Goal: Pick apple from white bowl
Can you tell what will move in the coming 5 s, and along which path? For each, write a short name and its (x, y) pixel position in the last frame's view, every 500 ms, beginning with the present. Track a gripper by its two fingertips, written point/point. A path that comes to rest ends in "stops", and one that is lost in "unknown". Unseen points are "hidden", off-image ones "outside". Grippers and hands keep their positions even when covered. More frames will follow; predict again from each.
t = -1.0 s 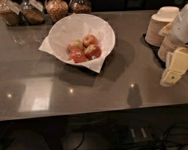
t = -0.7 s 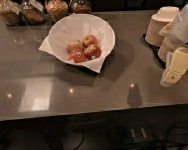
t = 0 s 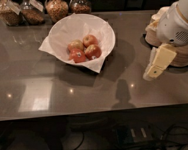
robot gripper with yellow fingers: (147, 79)/(146, 30) (130, 71)/(133, 25) (112, 63)/(118, 20) (100, 58)/(107, 20) (97, 56)/(104, 26) (95, 55)/(102, 31) (94, 54)/(100, 35) (93, 54)/(98, 38) (91, 55)/(97, 40) (89, 59)/(95, 44) (89, 59)/(95, 45)

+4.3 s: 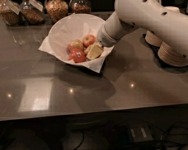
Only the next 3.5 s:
red-yellow apple with sticker: (93, 52) (93, 52) (93, 52) (93, 52) (93, 51) (93, 51) (92, 47) (91, 44)
robot gripper with yellow fingers: (89, 58)/(95, 44) (89, 59)/(95, 45) (89, 60)/(95, 46) (89, 60)/(95, 47) (89, 60)/(94, 47) (89, 59)/(94, 46) (89, 56)/(93, 43) (89, 53)/(94, 40)

